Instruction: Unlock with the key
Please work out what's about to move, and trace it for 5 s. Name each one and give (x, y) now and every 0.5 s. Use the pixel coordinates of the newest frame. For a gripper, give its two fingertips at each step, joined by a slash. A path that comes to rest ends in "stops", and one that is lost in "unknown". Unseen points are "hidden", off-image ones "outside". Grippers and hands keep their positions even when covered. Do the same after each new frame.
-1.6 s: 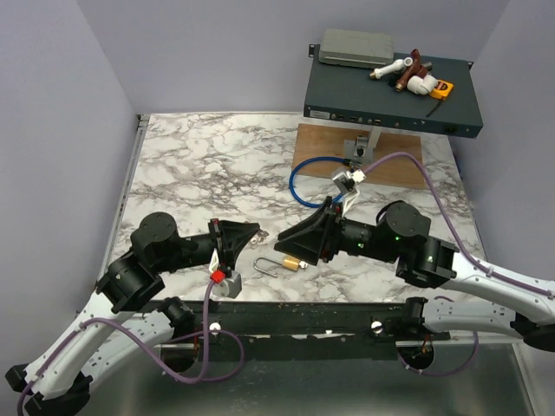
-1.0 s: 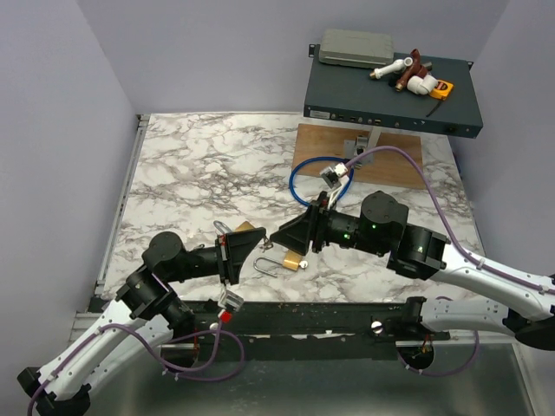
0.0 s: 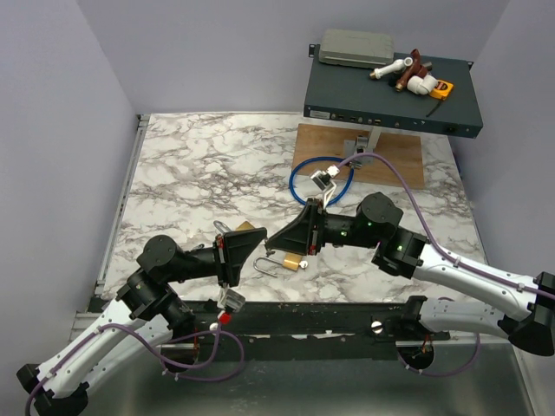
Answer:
small keys on ring: (268, 248) (285, 237) (303, 225) (355, 213) (388, 201) (400, 192) (406, 184) (397, 185) (392, 188) hidden hidden
robot's left gripper: (268, 232)/(268, 232) (269, 228)/(269, 227) (264, 152)/(271, 184) (283, 182)/(291, 212) (324, 181)/(330, 206) (338, 185)/(347, 206) (325, 195)/(329, 197) (329, 206)/(331, 208) (314, 208)/(318, 213) (287, 218)/(293, 223) (267, 215)/(274, 223)
robot's right gripper: (267, 243)/(268, 241) (272, 236)/(272, 236) (305, 218)/(305, 218) (356, 209)/(356, 209) (392, 194)/(392, 194) (406, 186)/(406, 186) (408, 180)/(408, 180) (399, 181)/(399, 181) (380, 186)/(380, 186) (350, 211)/(350, 211) (332, 196)/(332, 196)

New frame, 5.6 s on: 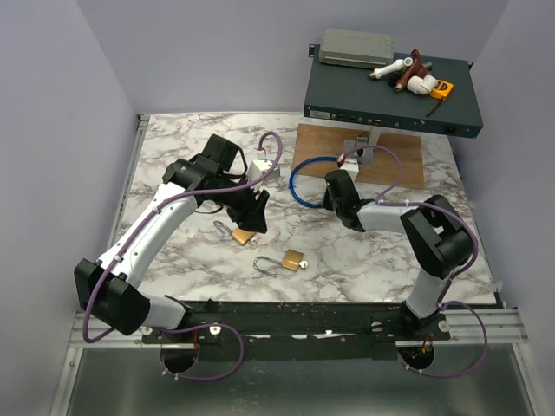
small keys on ring: hidden hidden hidden (339, 229) (369, 211) (409, 198) (415, 193) (415, 194) (421, 193) (430, 190) (435, 188)
blue cable lock: (322, 182) (323, 186) (328, 201) (333, 222) (334, 225) (335, 225) (337, 240) (341, 259) stops
robot's left gripper: (261, 221)/(267, 230) (260, 220)/(266, 230) (259, 220)/(265, 230) (273, 220)/(278, 230) (317, 195)/(323, 204) (335, 234)/(336, 236) (342, 252)/(342, 253) (336, 270)/(337, 277) (361, 247)/(356, 275) (374, 245)/(366, 267) (369, 254)/(364, 263)
robot's right gripper: (328, 196)/(328, 196) (330, 191)/(330, 191) (338, 210)/(338, 210) (344, 238)/(344, 238) (370, 193)/(370, 193) (416, 190)/(416, 190) (422, 184)/(422, 184) (422, 186)/(422, 186) (427, 184)/(427, 184) (436, 180)/(436, 180) (444, 177)/(444, 177)

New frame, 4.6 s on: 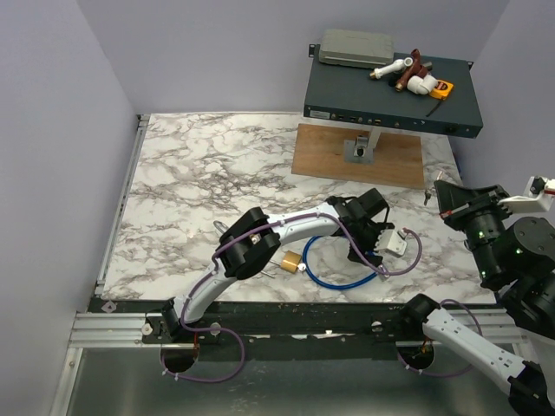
small keys on ring: (432, 189) (435, 187) (440, 185) (404, 193) (368, 201) (340, 222) (325, 241) (319, 248) (317, 250) stops
blue cable lock: (341, 262) (340, 263) (343, 271) (310, 252) (277, 233) (252, 232) (252, 235) (254, 239) (258, 243) stops
robot's left gripper: (375, 246)/(367, 265) (368, 256)/(365, 261) (366, 258)/(365, 259) (357, 219)/(357, 221) (298, 193)/(298, 196) (249, 200)/(249, 203) (250, 208)/(250, 211) (262, 211)/(263, 213) (265, 215)/(265, 218) stops
robot's right gripper: (439, 179)/(439, 179) (444, 177)/(444, 177) (445, 176)/(445, 176) (453, 169)/(453, 169) (387, 179)/(387, 179) (343, 218)/(343, 218) (321, 233)/(321, 233) (318, 249)/(318, 249) (314, 245)/(314, 245) stops

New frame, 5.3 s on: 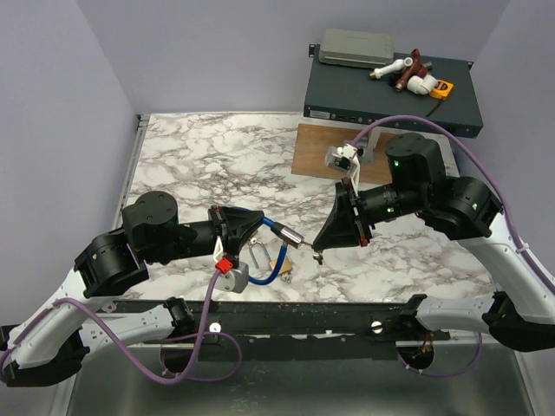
blue cable lock: (258, 245) (257, 241) (256, 237) (254, 239) stops

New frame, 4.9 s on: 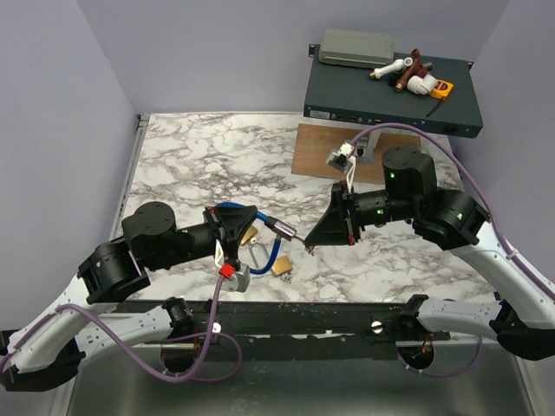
small keys on ring: (306, 244) (305, 245) (305, 240) (314, 236) (322, 231) (316, 225) (311, 220) (311, 219) (310, 218) stops
blue cable lock: (251, 237) (250, 237) (251, 237) (254, 238) (258, 240) (261, 237) (264, 235) (262, 233) stops
robot's left gripper: (259, 212)/(259, 214) (257, 210)/(257, 213) (259, 211)/(259, 213) (251, 204)/(252, 206) (254, 207)/(255, 209) (260, 206)/(260, 208) (259, 205)/(260, 208) (256, 203)/(257, 206) stops
robot's right gripper: (305, 240)/(305, 240) (303, 237)/(303, 237) (299, 229)/(299, 229) (316, 234)/(316, 234) (319, 215)/(319, 215) (313, 206)/(313, 206) (310, 205)/(310, 205) (310, 206)/(310, 206) (309, 205)/(309, 205) (308, 202)/(308, 202) (306, 200)/(306, 200)

